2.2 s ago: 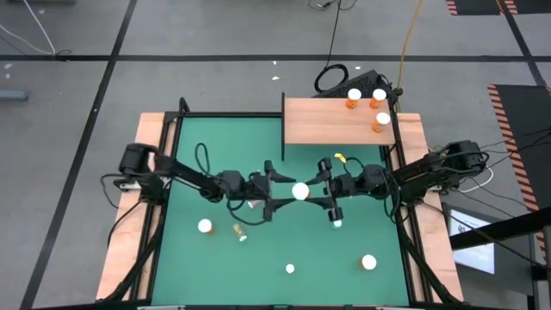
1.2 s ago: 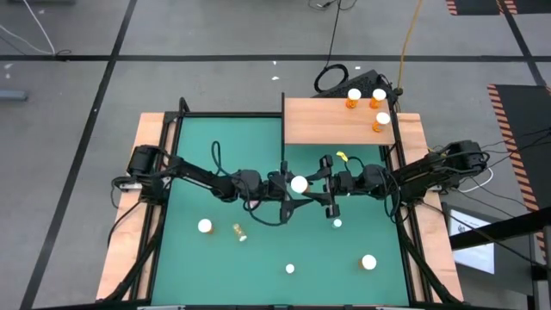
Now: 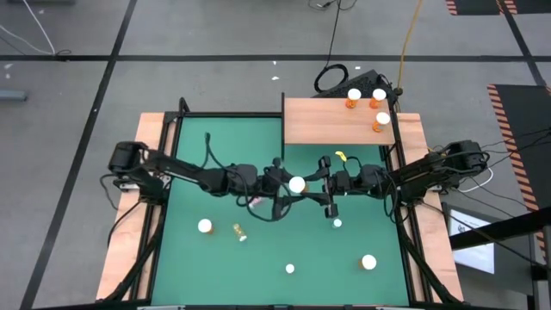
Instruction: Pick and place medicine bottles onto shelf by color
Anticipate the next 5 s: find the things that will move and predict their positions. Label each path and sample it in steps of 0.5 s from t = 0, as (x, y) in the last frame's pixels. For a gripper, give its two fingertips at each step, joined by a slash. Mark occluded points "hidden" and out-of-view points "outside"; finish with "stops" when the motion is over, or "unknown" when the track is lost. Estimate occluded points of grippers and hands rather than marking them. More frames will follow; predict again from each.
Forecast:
orange pill bottle with white cap: (299, 185) (298, 184) (298, 184) (298, 184) (298, 184) (297, 183) (295, 183) (288, 183) (284, 184) stops
robot's left gripper: (305, 182)/(306, 197) (301, 182)/(302, 197) (302, 179)/(302, 194) (302, 182)/(302, 196) (308, 179)/(308, 194) (308, 180)/(308, 192) (308, 181)/(308, 192) (298, 182)/(298, 193) (294, 181)/(294, 192) (292, 185)/(292, 196) (289, 186)/(289, 196)
robot's right gripper: (300, 193)/(299, 181) (300, 193)/(298, 182) (299, 192)/(298, 181) (299, 192)/(298, 181) (299, 192)/(298, 180) (298, 191)/(297, 180) (298, 192)/(297, 179) (305, 189)/(307, 170) (294, 189)/(296, 169) (284, 197)/(285, 177) (279, 197)/(280, 178)

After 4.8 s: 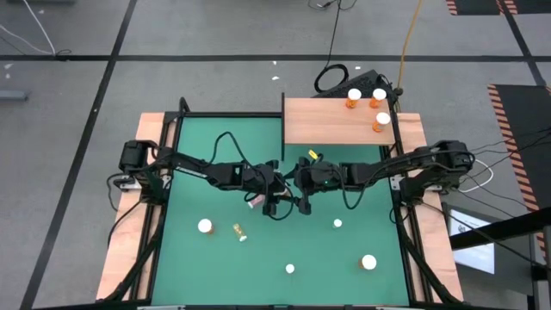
orange pill bottle with white cap: (283, 188) (283, 188) (286, 187) (299, 183) (321, 158) (344, 132) (355, 128) (361, 125) (358, 123) stops
robot's left gripper: (290, 187)/(289, 197) (289, 186)/(289, 196) (290, 184)/(290, 198) (285, 175)/(285, 193) stops
robot's right gripper: (280, 198)/(281, 178) (279, 194)/(280, 181) (282, 193)/(283, 181) (296, 189)/(296, 176) (318, 160)/(323, 149) (339, 132)/(349, 126) (355, 124)/(367, 121) (356, 121)/(367, 120) (351, 118)/(362, 118) (349, 118)/(363, 117) (346, 118)/(364, 115)

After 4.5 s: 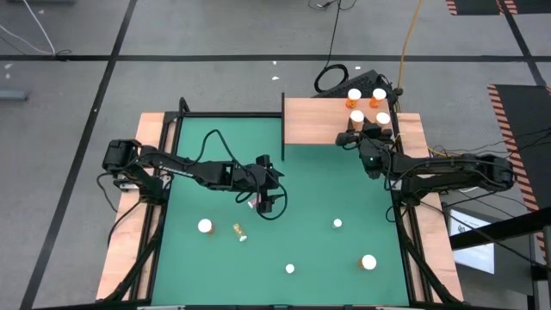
robot's left gripper: (283, 176)/(284, 194) (282, 176)/(282, 194) (278, 180)/(280, 198) (276, 203)/(278, 222) (259, 234)/(258, 254) (233, 232)/(235, 250) (234, 230)/(235, 249) (238, 230)/(234, 250) (241, 233)/(236, 251) (241, 232)/(237, 242) (246, 229)/(241, 239)
robot's right gripper: (349, 118)/(363, 117) (346, 118)/(364, 115) (331, 145)/(346, 132) (327, 165)/(335, 148) (331, 172)/(338, 151) (334, 170)/(341, 149) (334, 175)/(340, 152) (331, 186)/(336, 163) stops

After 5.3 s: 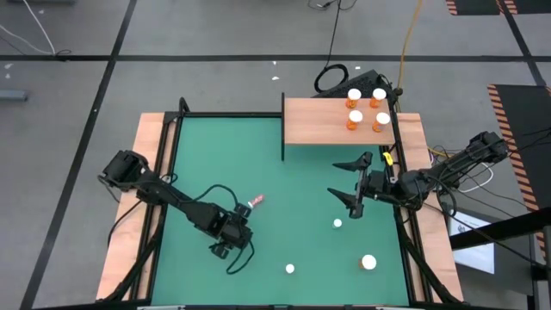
small yellow bottle with white cap: hidden hidden hidden (275, 224) (297, 213) (305, 208) (313, 203) (320, 199) (321, 197) (323, 192) (321, 184)
robot's left gripper: (244, 228)/(238, 239) (243, 228)/(238, 238) (250, 230)/(248, 235) (282, 226)/(280, 232) (308, 209)/(306, 217) (316, 212)/(313, 221) (317, 203)/(314, 212) (325, 197)/(323, 206) (325, 195)/(323, 204) (318, 178)/(316, 202) (288, 157)/(293, 182)
robot's right gripper: (328, 188)/(333, 165) (329, 187)/(334, 164) (329, 187)/(334, 164) (323, 187)/(329, 164) (319, 193)/(324, 170) (318, 216)/(316, 191) (311, 210)/(310, 190) (309, 205)/(309, 189) (311, 200)/(311, 192) (314, 197)/(314, 190) (311, 188)/(312, 181)

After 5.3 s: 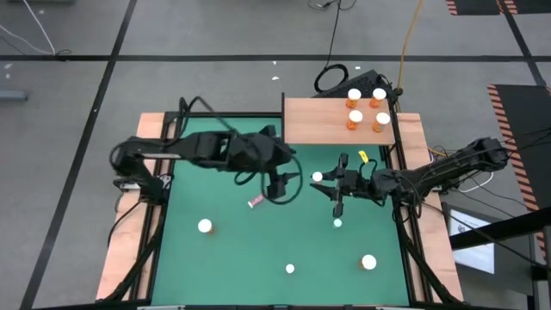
robot's left gripper: (296, 152)/(300, 172) (311, 161)/(310, 182) (312, 165)/(310, 190) (313, 163)/(312, 184) (313, 165)/(312, 180) (315, 165)/(313, 180) (312, 168)/(310, 183) (314, 168)/(311, 182) (314, 171)/(312, 179) (314, 171)/(312, 179) (313, 160)/(312, 168)
robot's right gripper: (310, 183)/(311, 177) (310, 186)/(311, 180) (310, 187)/(312, 181) (310, 184)/(311, 178) (308, 180)/(309, 173) (306, 180)/(307, 174) (306, 180)/(307, 174) (306, 180)/(307, 174) (306, 180)/(307, 174) (310, 183)/(313, 166) (335, 174)/(344, 154)

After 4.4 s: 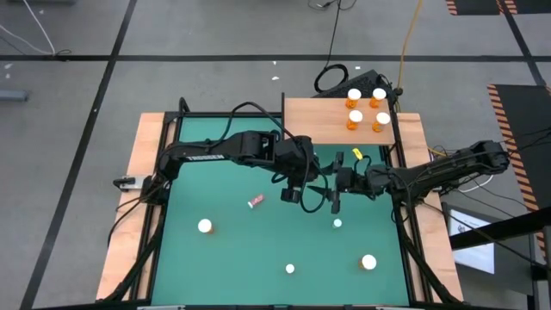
small yellow bottle with white cap: (313, 177) hidden hidden hidden hidden (329, 81) (320, 110) (311, 139) (304, 158) stops
robot's left gripper: (314, 171)/(312, 179) (313, 162)/(312, 171) (320, 141)/(319, 150) (330, 111)/(330, 120) (329, 84)/(330, 93) (320, 69)/(322, 78) (309, 116)/(308, 124) (301, 144)/(299, 151) (303, 152)/(300, 160) stops
robot's right gripper: (307, 185)/(309, 171) (332, 174)/(342, 154) (341, 177)/(350, 158) (344, 182)/(352, 163) (341, 174)/(349, 154) (350, 152)/(364, 132) (339, 138)/(356, 122) (308, 158)/(316, 138) (298, 168)/(303, 149) (298, 166)/(300, 154) (298, 164)/(299, 156)

